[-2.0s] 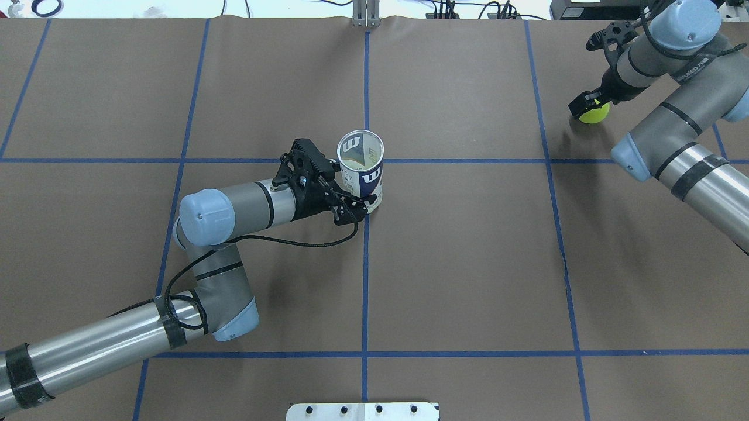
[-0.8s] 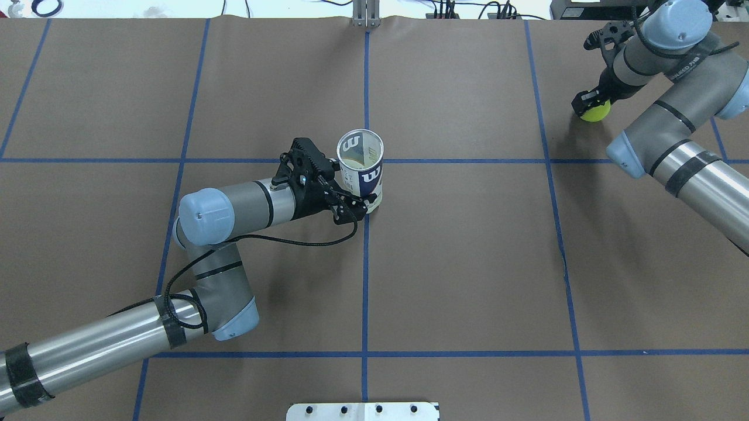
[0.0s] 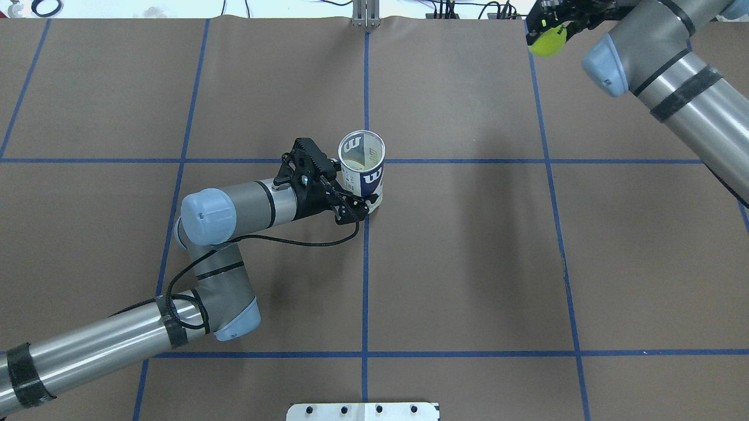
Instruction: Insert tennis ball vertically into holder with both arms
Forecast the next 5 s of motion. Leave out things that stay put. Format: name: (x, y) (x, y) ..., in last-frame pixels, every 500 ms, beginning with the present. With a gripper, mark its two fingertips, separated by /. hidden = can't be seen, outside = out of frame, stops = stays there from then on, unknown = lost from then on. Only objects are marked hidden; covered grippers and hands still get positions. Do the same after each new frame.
yellow tennis ball: (547, 40) (435, 54) (366, 90) (358, 121) (359, 134) (360, 153) (361, 172) (357, 170) (360, 172) stops
robot's right gripper: (491, 38)/(522, 40) (394, 54)/(429, 63) (347, 88)/(383, 96) (337, 119)/(375, 127) (339, 134)/(377, 141) (338, 133)/(390, 144) (337, 131)/(391, 143) (346, 122)/(400, 135) (355, 117)/(409, 131) (362, 115)/(415, 129) (367, 113)/(420, 127)

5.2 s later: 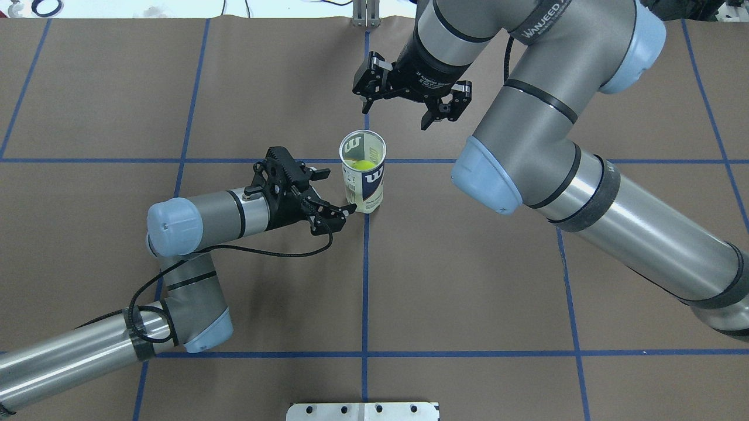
robot's left gripper: (329, 175)/(354, 208) (299, 194)/(321, 229) (247, 147)/(277, 176) (146, 108)/(188, 128) (41, 96)/(90, 111) outside outside outside outside outside outside
robot's right gripper: (369, 111)/(422, 125) (412, 103)/(463, 117) (512, 90)/(561, 96) (604, 89)/(654, 83) (714, 101)/outside outside outside outside outside outside outside

